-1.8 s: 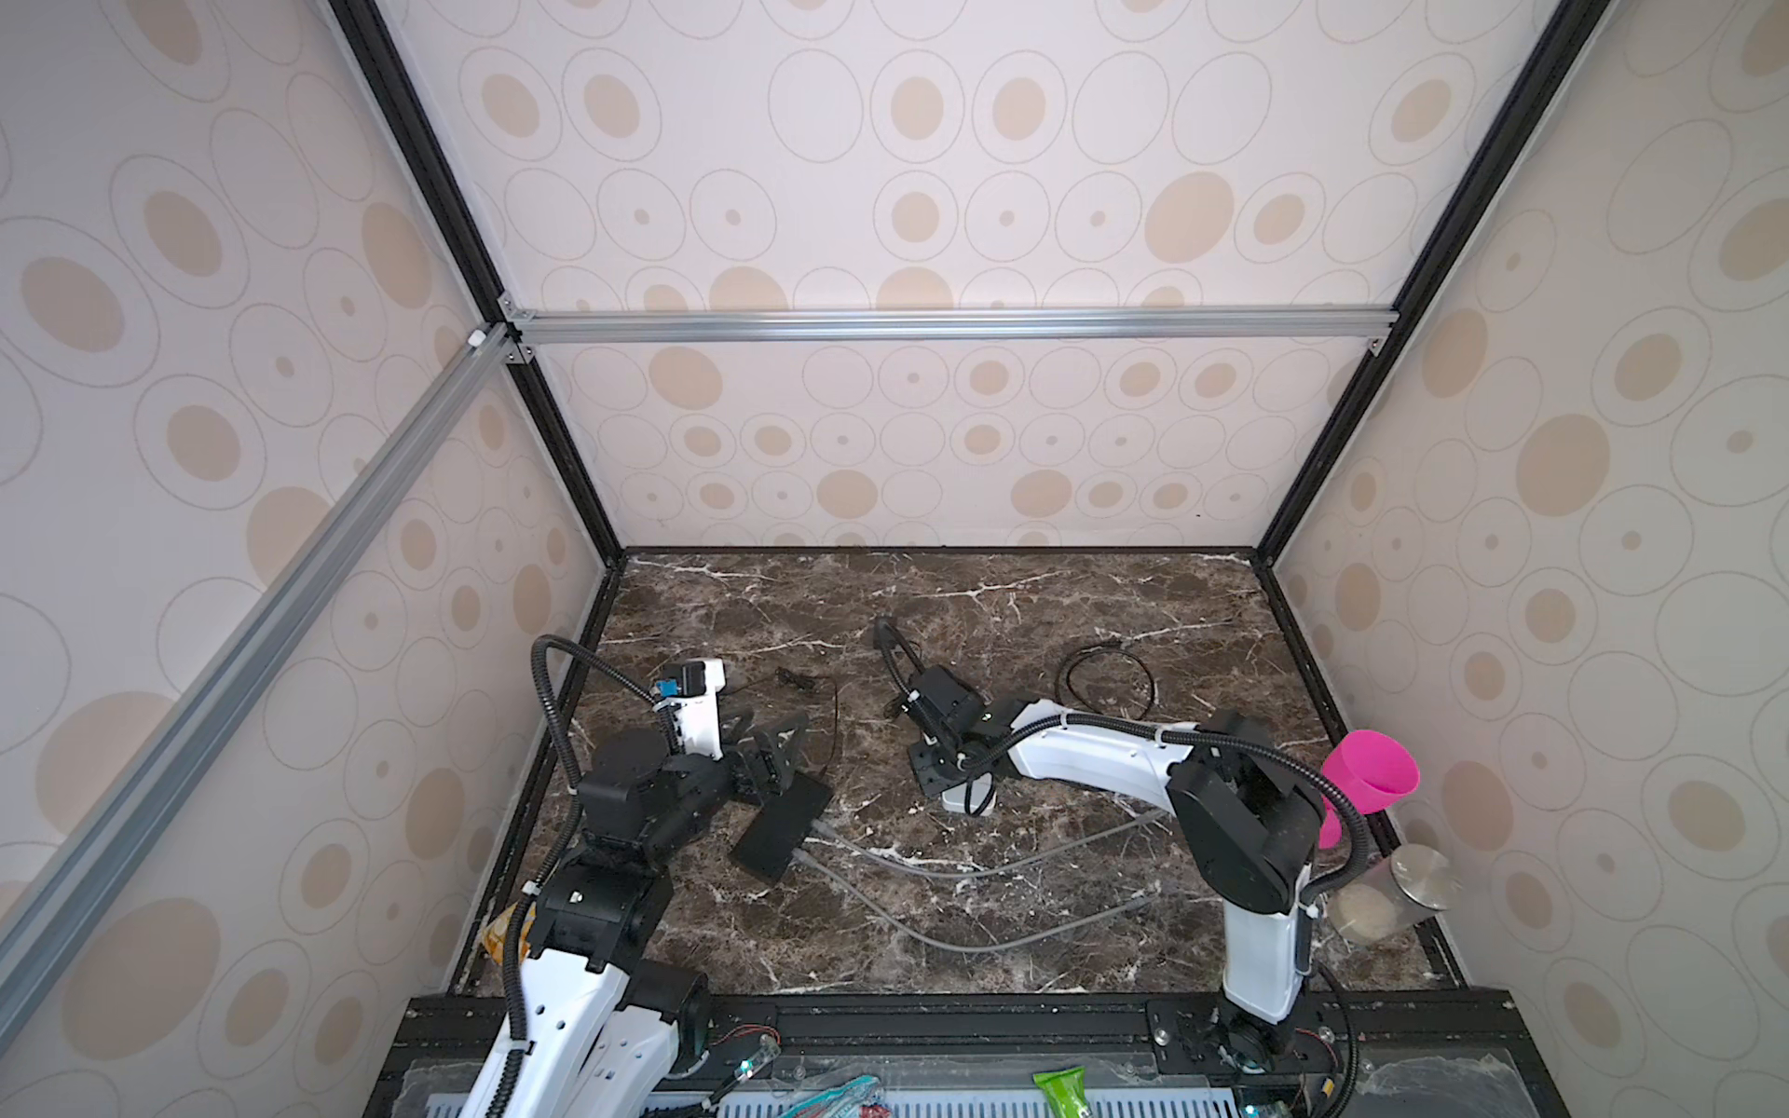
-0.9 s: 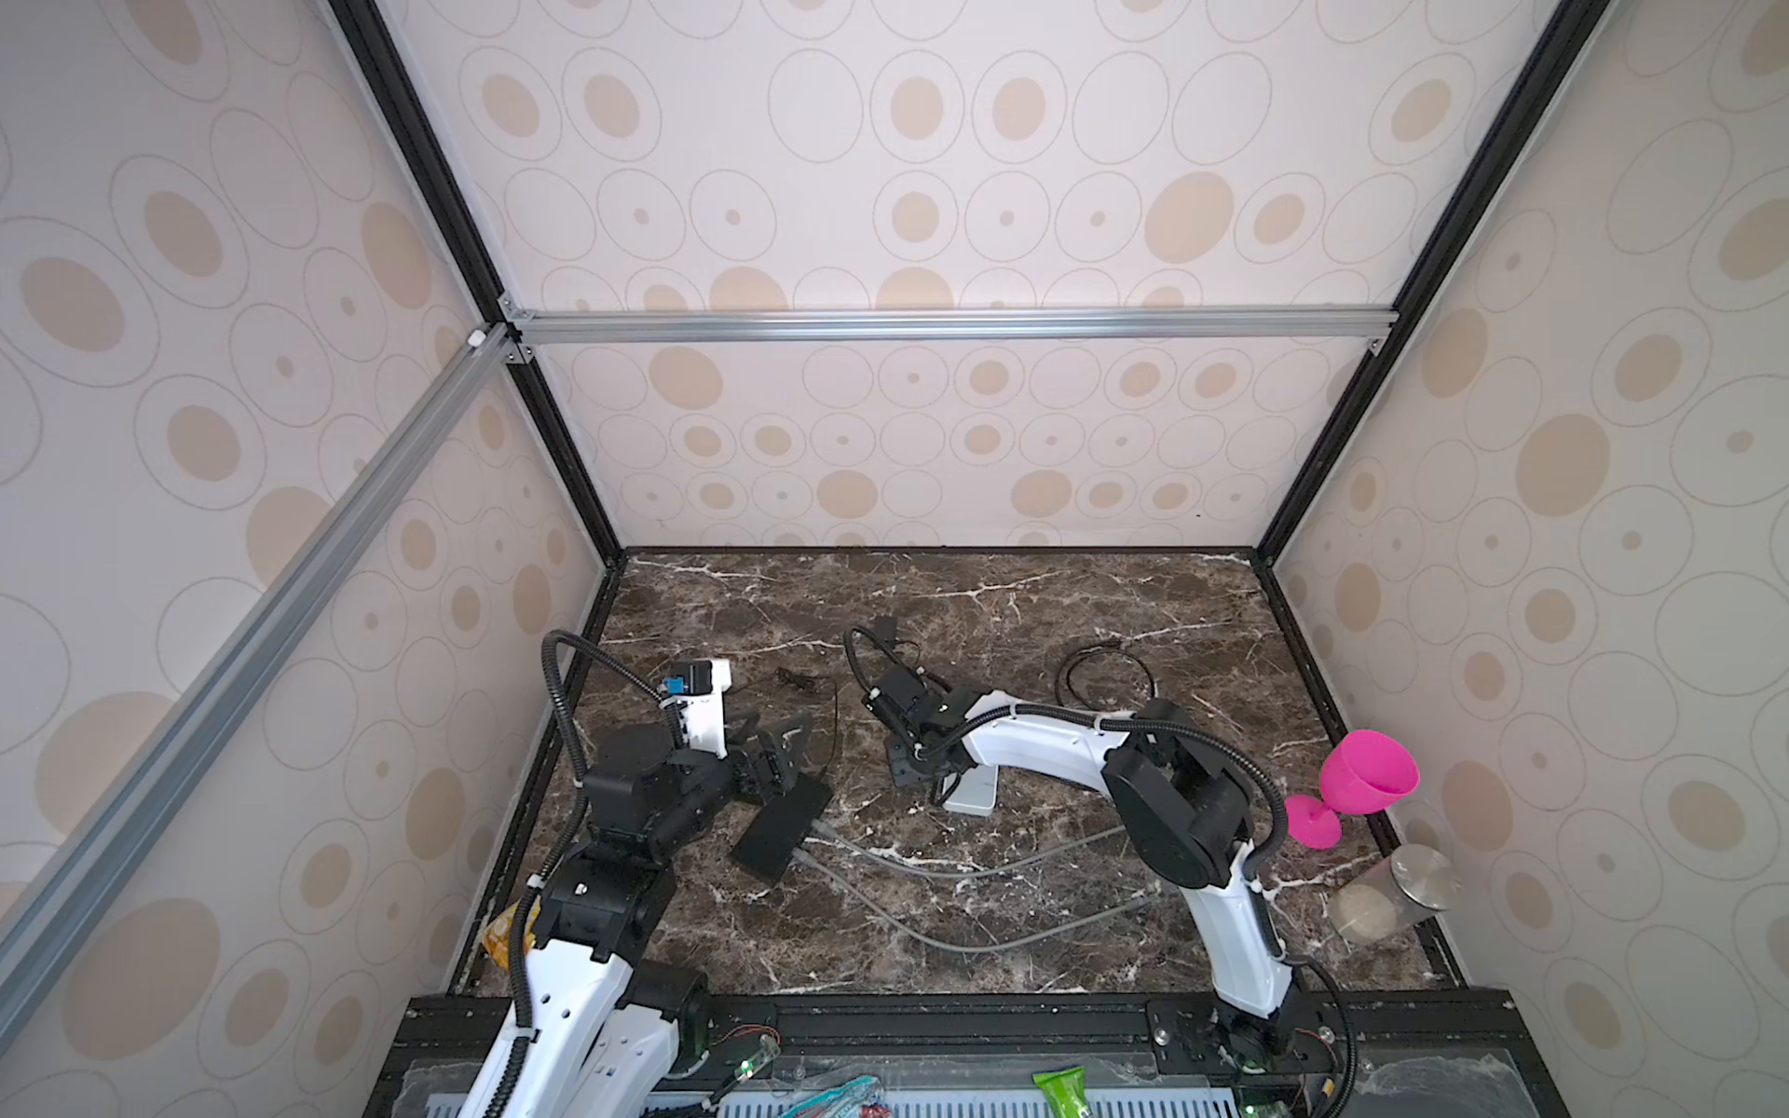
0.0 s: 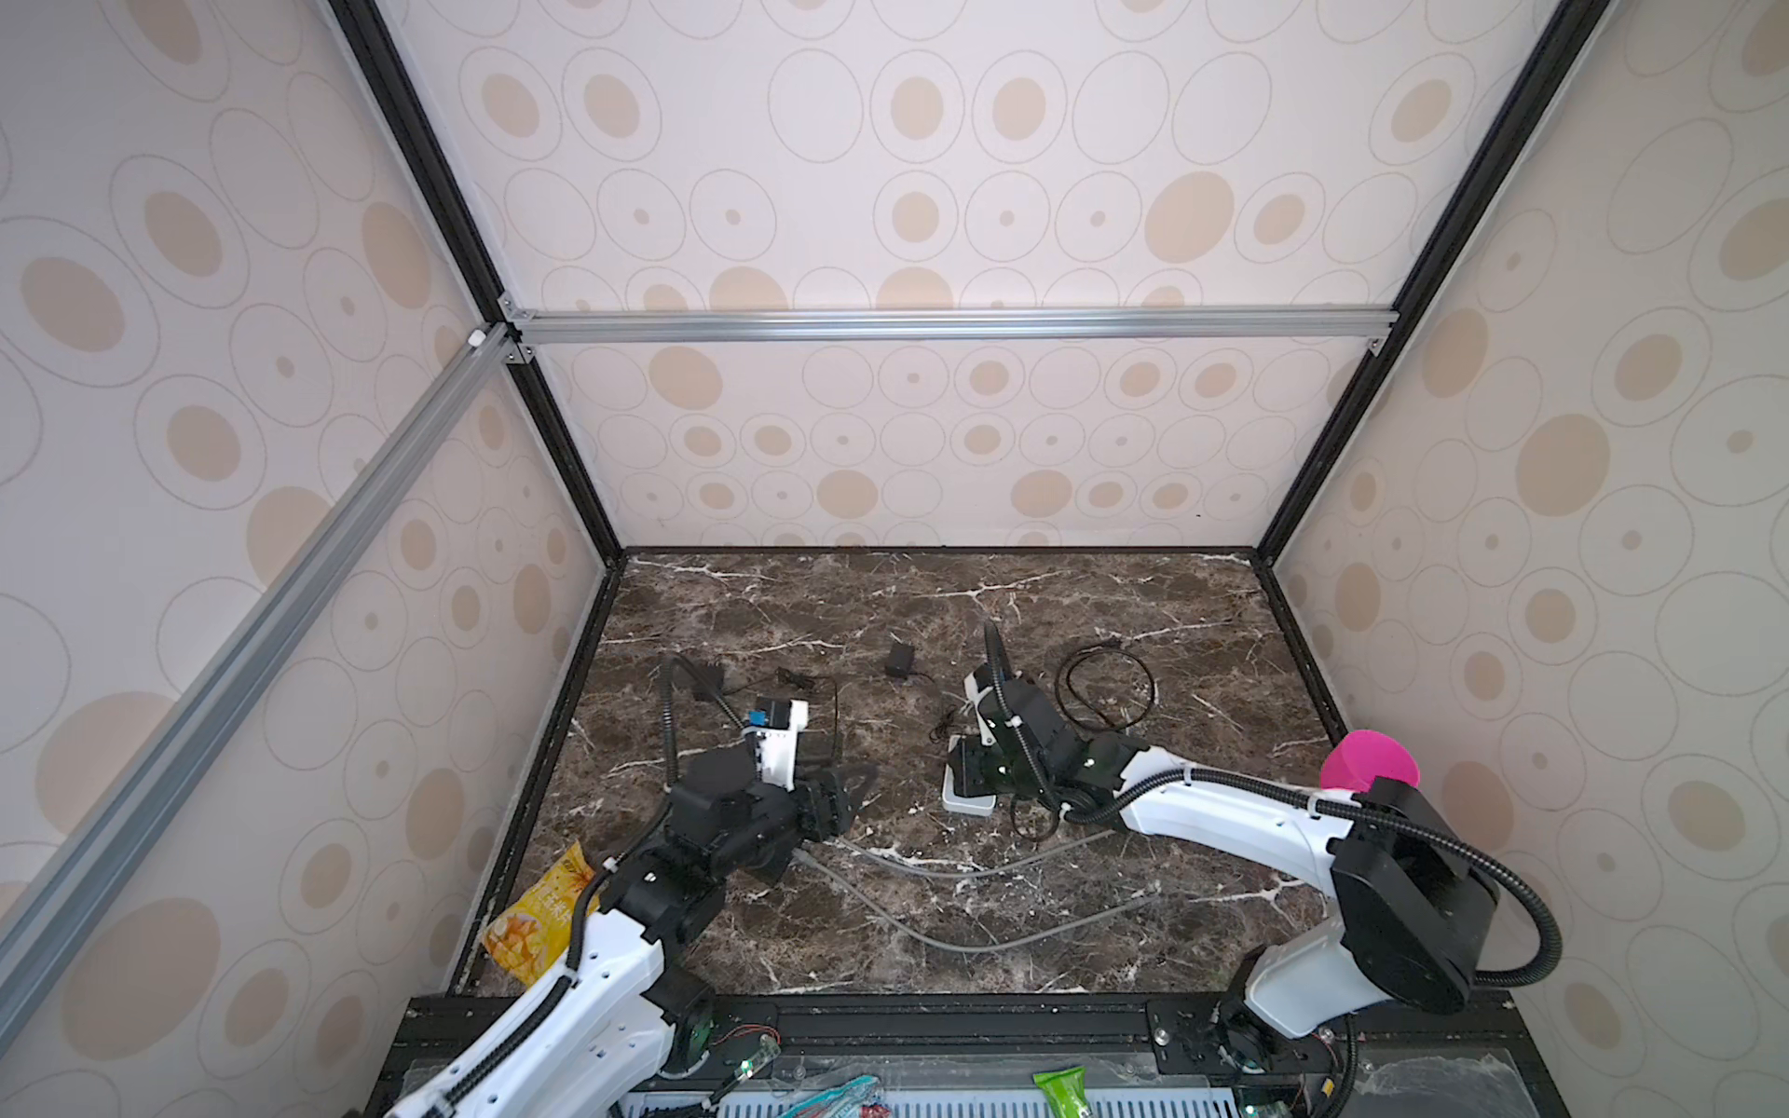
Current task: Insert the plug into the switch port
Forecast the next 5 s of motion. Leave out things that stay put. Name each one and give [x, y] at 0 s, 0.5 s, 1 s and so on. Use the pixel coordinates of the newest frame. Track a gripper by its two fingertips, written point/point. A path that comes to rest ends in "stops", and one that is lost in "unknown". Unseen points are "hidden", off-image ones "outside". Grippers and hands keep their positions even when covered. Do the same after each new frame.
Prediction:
robot's left gripper: [838, 765]/[876, 772] [877, 782]/[913, 791] [905, 790]/[934, 798] [923, 793]/[949, 799] [926, 803]/[951, 810] [933, 802]/[956, 808] [948, 795]/[963, 800] stops

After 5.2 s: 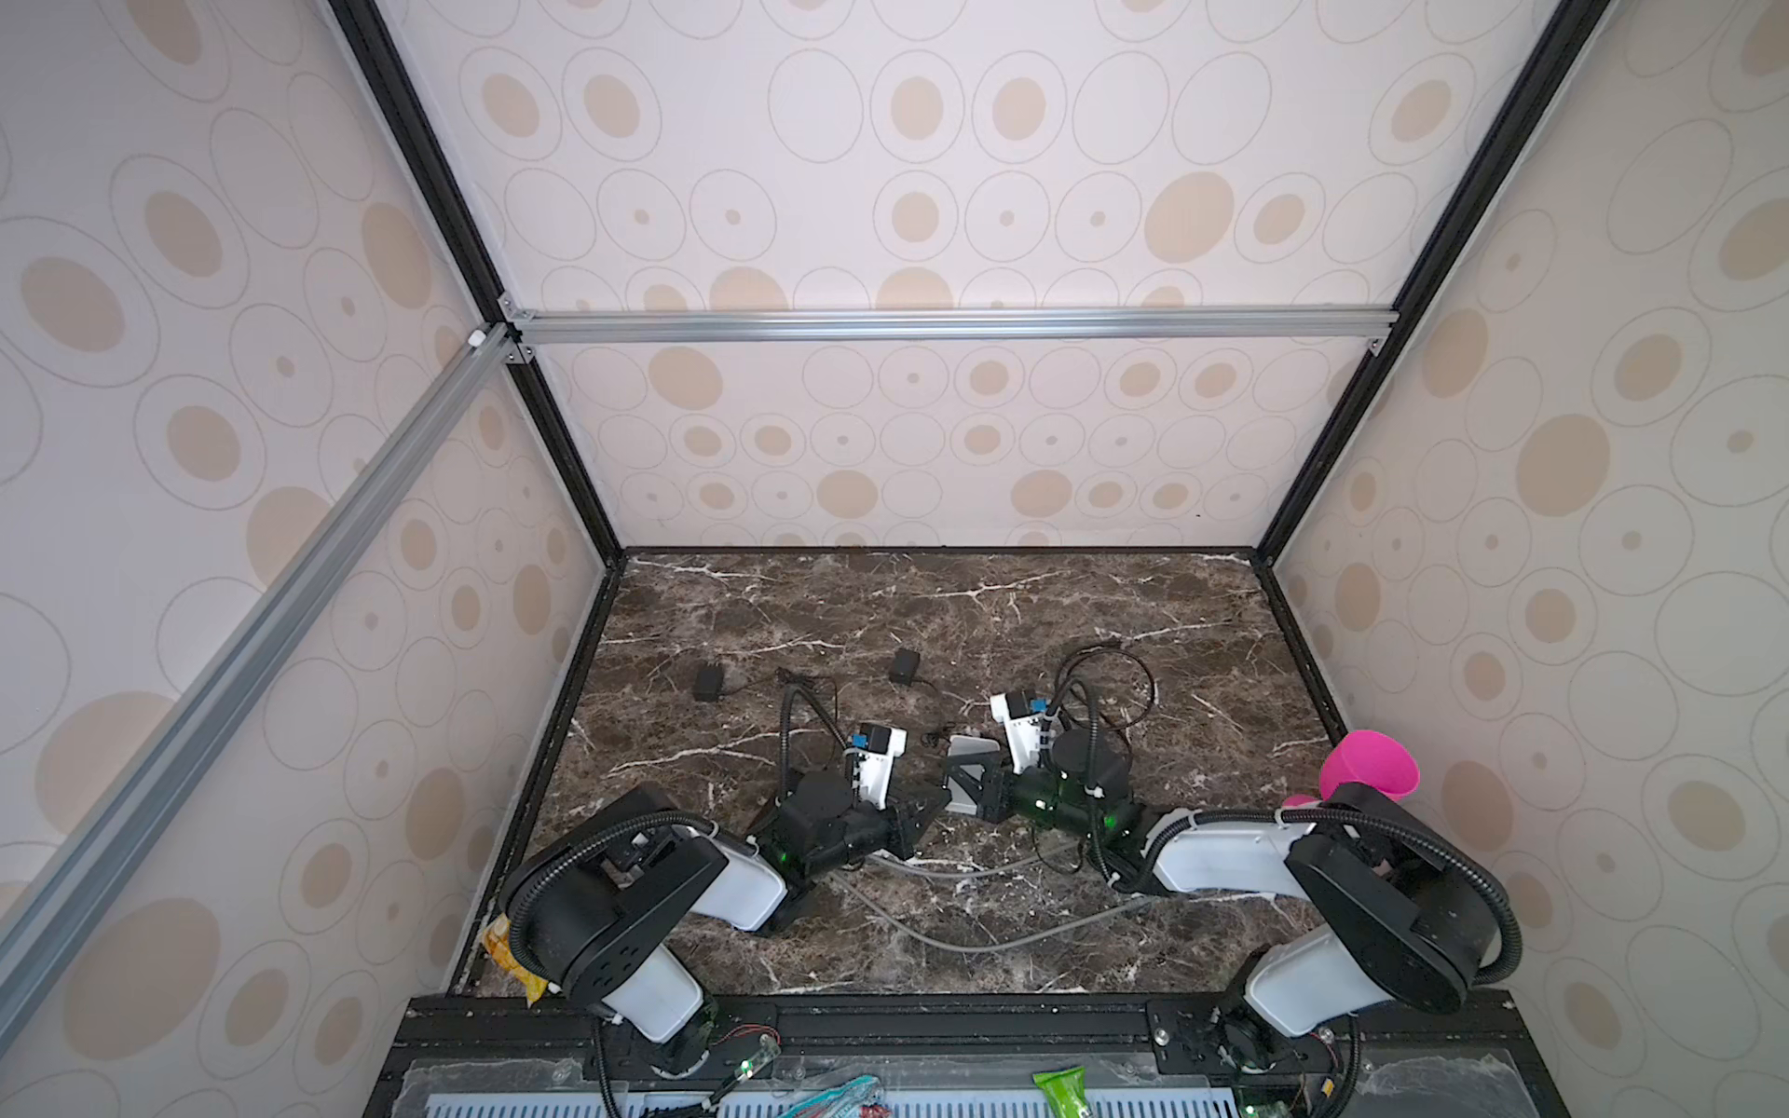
black power adapter: [903, 665] [906, 668] [909, 674] [913, 694] [917, 715] [922, 741] [922, 752] stops
robot's left gripper: [950, 796]/[950, 796] [945, 792]/[945, 792] [921, 808]/[921, 808] [937, 855]/[937, 855] [959, 895]/[959, 895] [966, 907]/[966, 907] stops
robot's right gripper: [949, 762]/[949, 762] [956, 766]/[971, 758] [975, 772]/[987, 748] [974, 865]/[974, 833] [985, 877]/[983, 844] [995, 900]/[992, 877] stops

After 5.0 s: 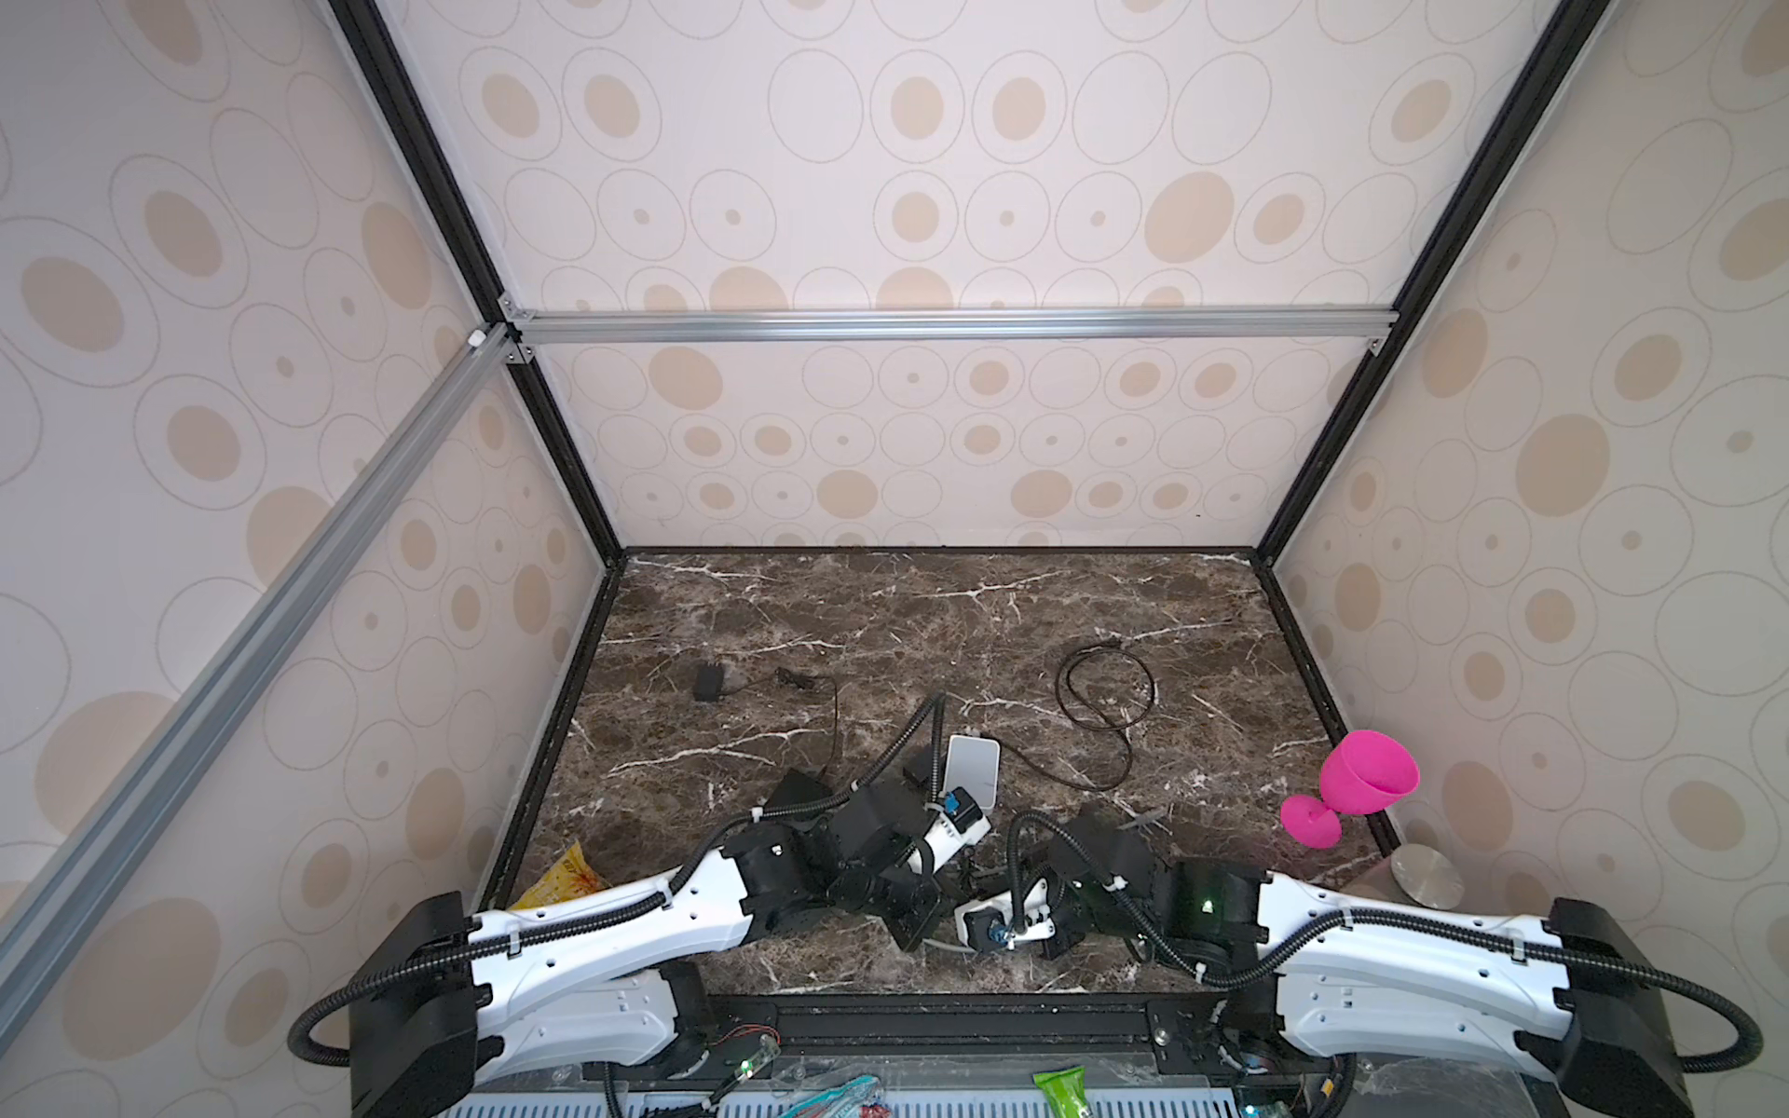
black power adapter: [920, 763] [922, 770] [936, 785] [1012, 827] [1103, 861] [1129, 841] [1129, 855] [1121, 866] [1112, 868] [1115, 859] [1133, 802]
robot's left gripper: [967, 908]/[967, 908] [971, 905]/[971, 905] [889, 767]/[944, 795] [883, 736]/[943, 749] [907, 751]/[959, 759] [952, 747]/[1011, 768] [940, 767]/[981, 789] [939, 752]/[969, 791] [948, 769]/[956, 816] [956, 767]/[950, 815] [951, 737]/[944, 802]
robot's right gripper: [983, 893]/[981, 883] [991, 884]/[991, 883] [1025, 829]/[1025, 829] [1042, 790]/[1042, 790] [1152, 730]/[1152, 730] [1189, 730]/[1189, 730] [1177, 741]/[1177, 741] [1144, 739]/[1144, 739] [1125, 747]/[1125, 747] [1144, 718]/[1144, 718] [1187, 657]/[1187, 657]

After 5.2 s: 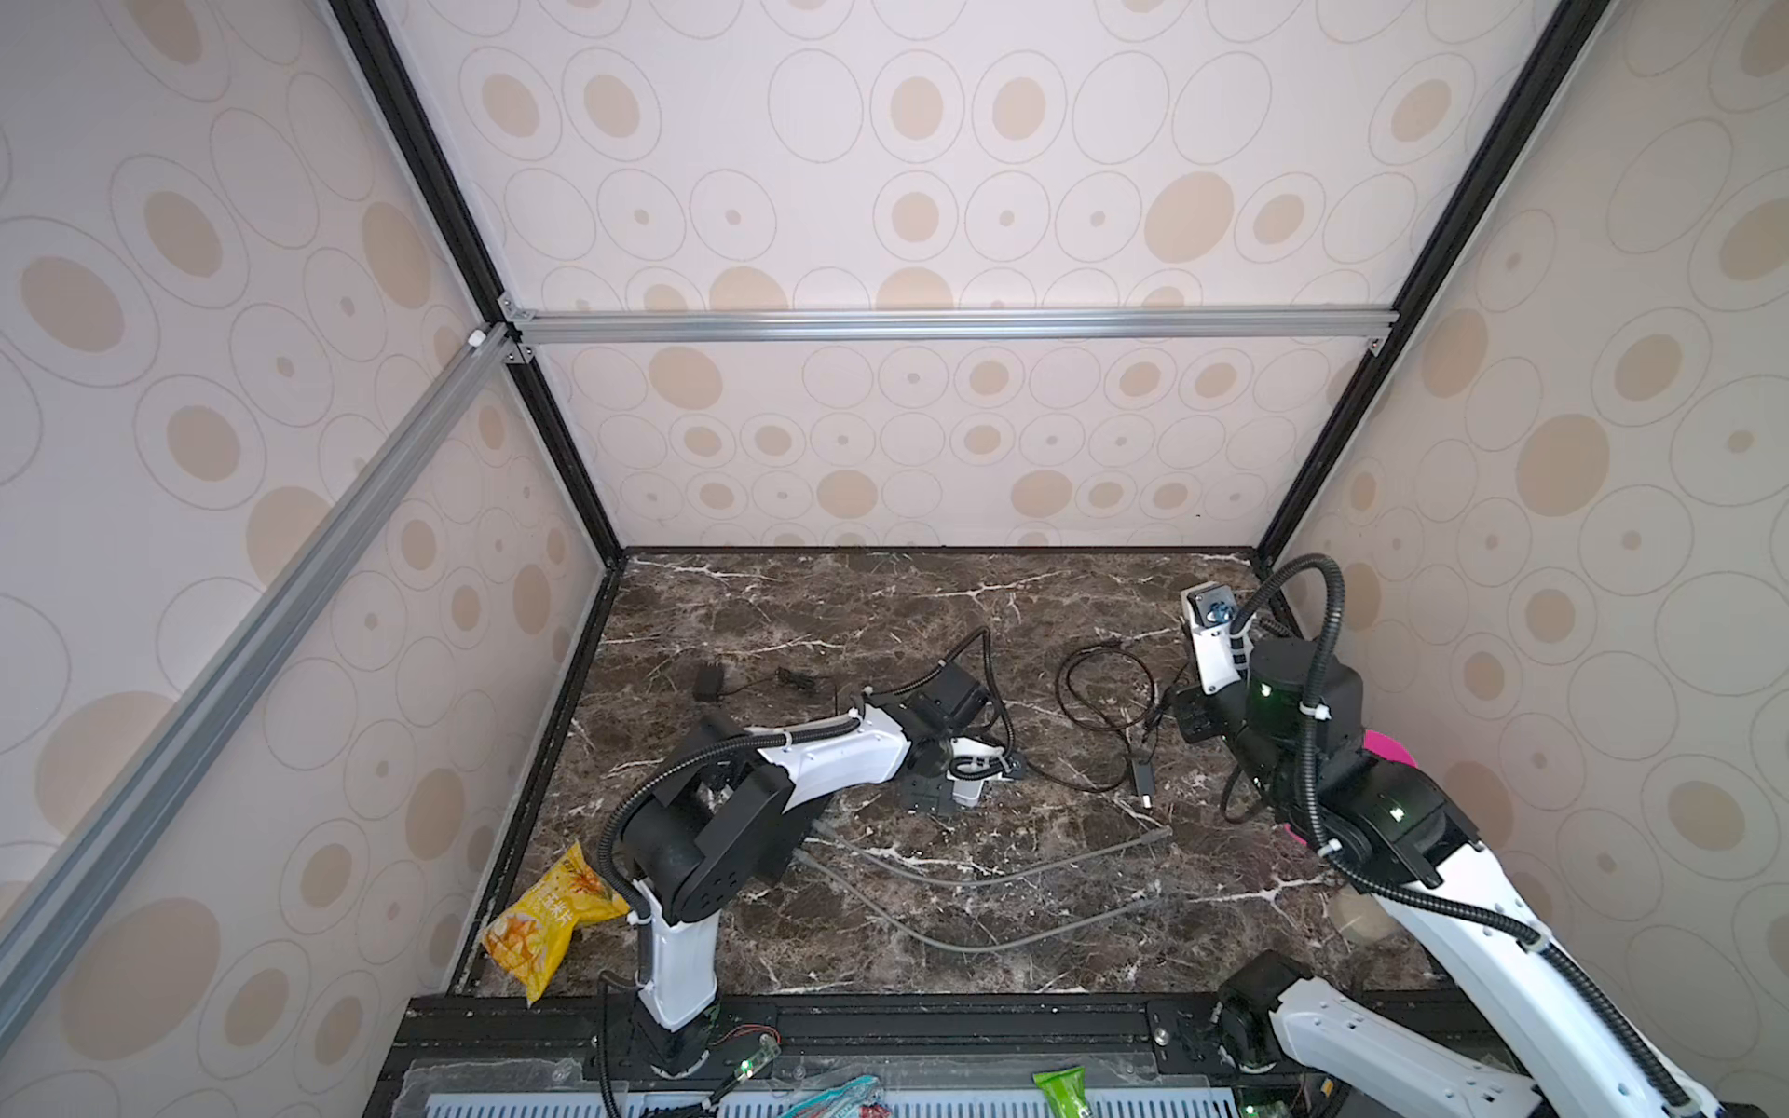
black power adapter: [1140, 780] [1138, 788] [1149, 799] hidden [1188, 816] stops
robot's left gripper: [952, 731]/[947, 797] [935, 634]/[992, 691] [903, 740]/[955, 759] [902, 739]/[935, 746] stops
robot's right gripper: [1191, 641]/[1191, 641] [1123, 682]/[1123, 682] [1041, 805]/[1041, 805] [1033, 821]/[1033, 821] [1009, 795]/[1009, 795] [999, 786]/[999, 786] [987, 796]/[987, 796] stops

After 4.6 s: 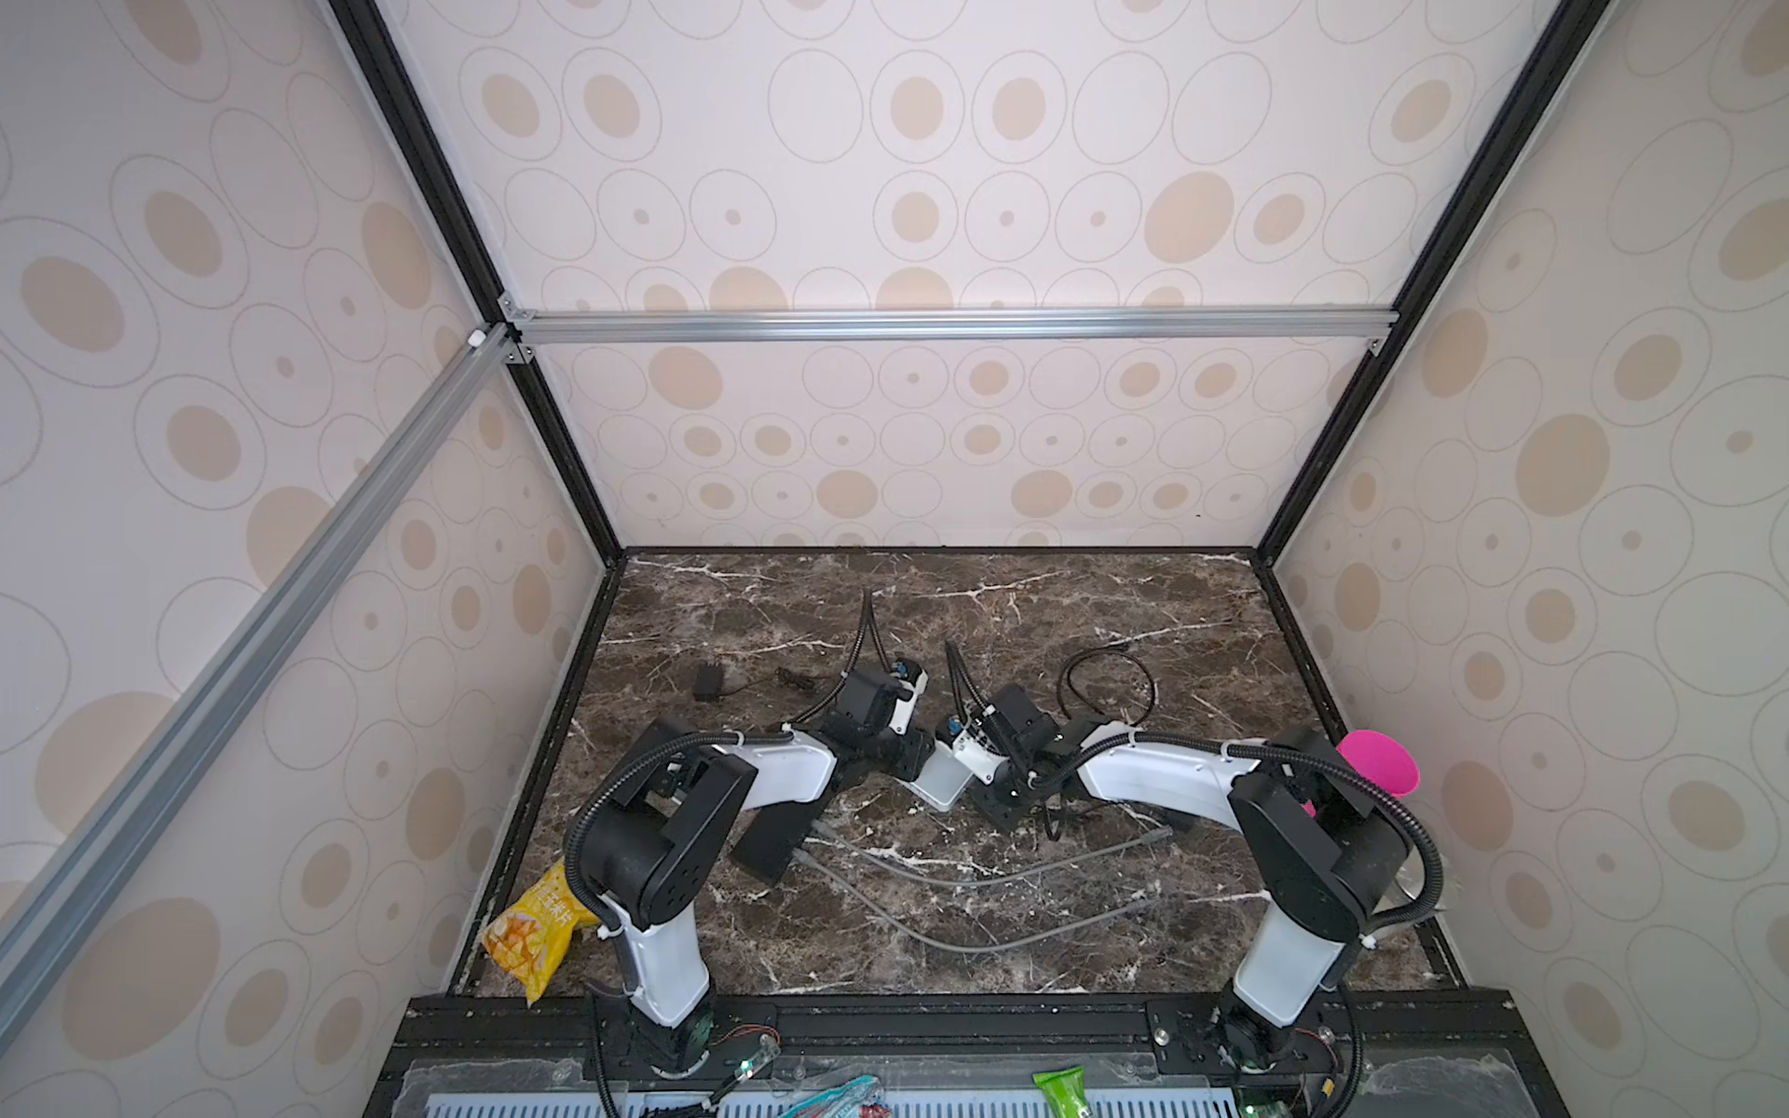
robot's left gripper: [915, 742]/[937, 749] [915, 745]/[937, 751] [916, 745]/[938, 752] [915, 744]/[937, 750] [915, 744]/[936, 749] [914, 744]/[936, 749] [913, 746]/[939, 752] [883, 735]/[924, 742] [865, 696]/[908, 709] [848, 750]/[888, 767] [851, 750]/[890, 768]
robot's right gripper: [979, 798]/[979, 798] [978, 797]/[978, 797] [977, 798]/[977, 798] [975, 795]/[975, 795] [974, 794]/[974, 794] [975, 793]/[975, 793] [969, 783]/[974, 777] [977, 769]/[1000, 750] [1124, 772]/[1151, 789] [1184, 760]/[1226, 783] [1164, 779]/[1202, 799]

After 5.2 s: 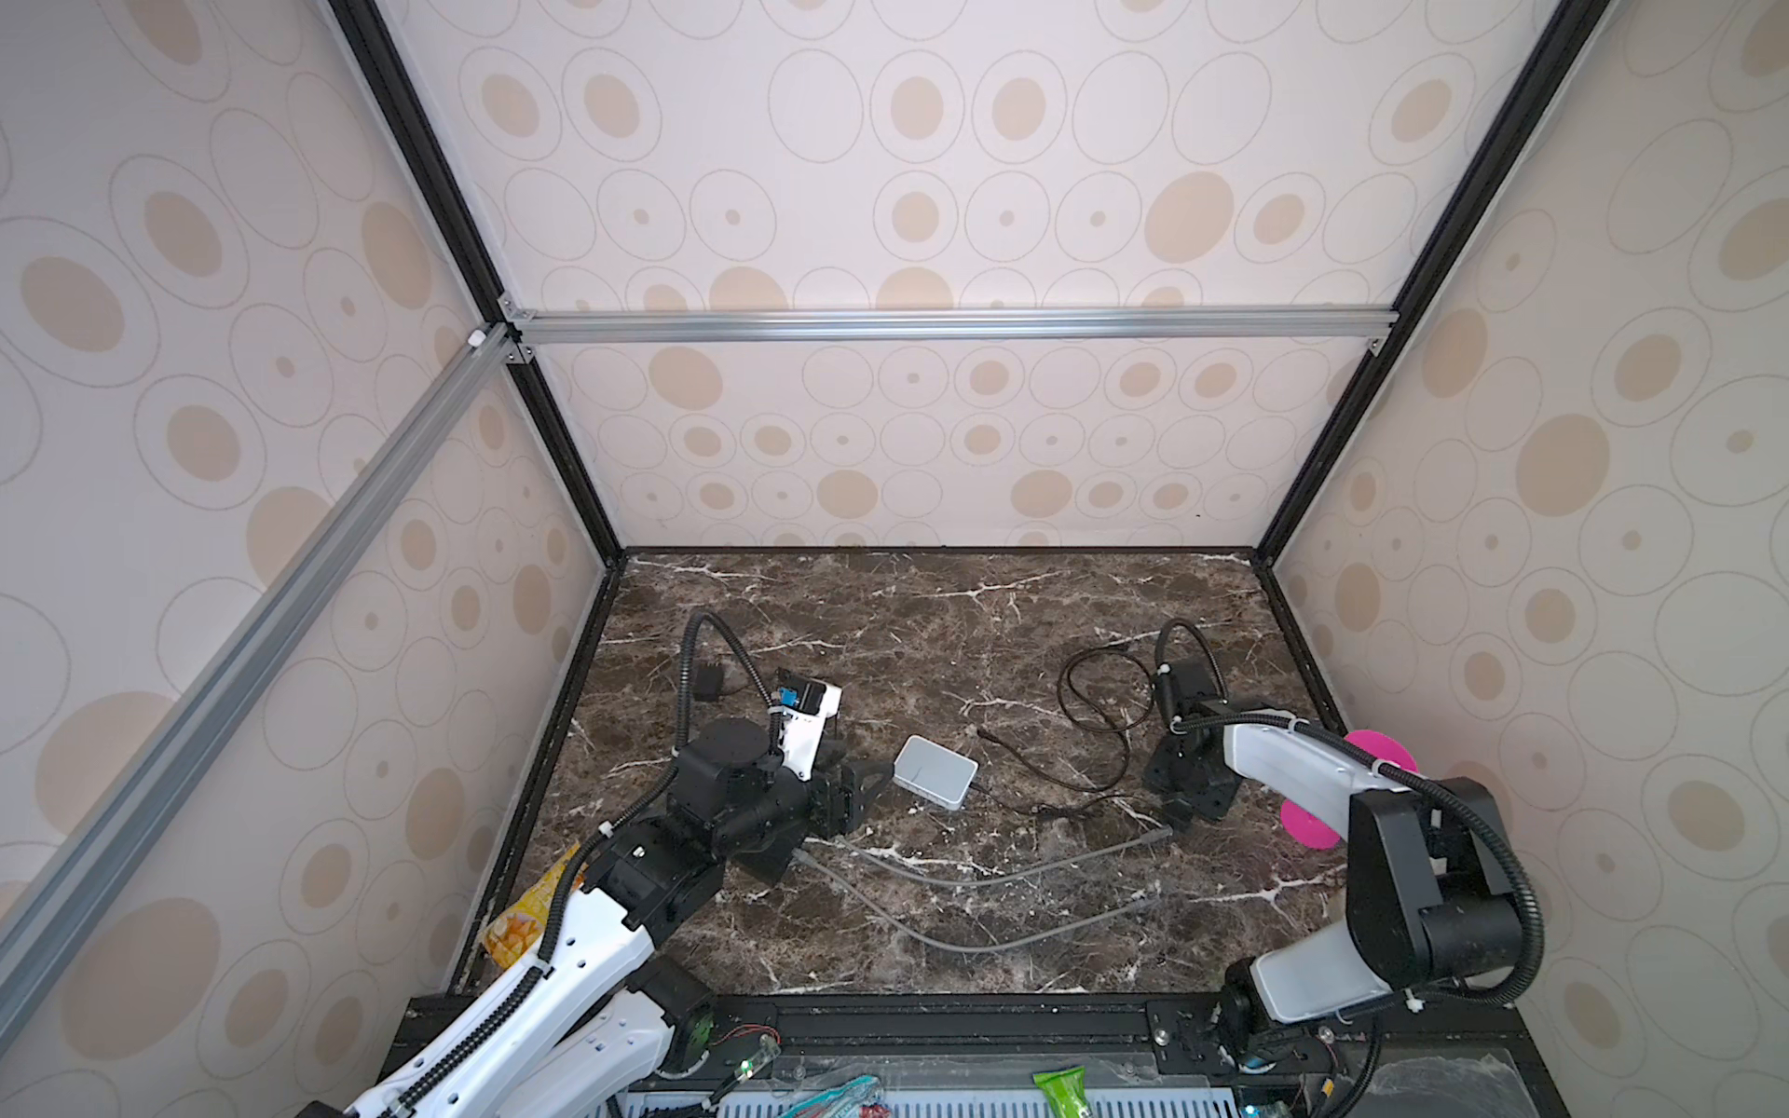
black power adapter: [1180, 813] [1165, 781] [1057, 700] [949, 650] [914, 640] stops
robot's right gripper: [1164, 789]/[1197, 806] [1173, 780]/[1197, 793] [1041, 680]/[1064, 686] [918, 632]/[937, 635] [898, 639]/[928, 644] [1008, 658]/[1038, 660] [996, 731]/[1011, 729] [994, 732]/[1011, 727] [1046, 744]/[1054, 743] [1068, 780]/[1084, 780] [1026, 739]/[1043, 738]

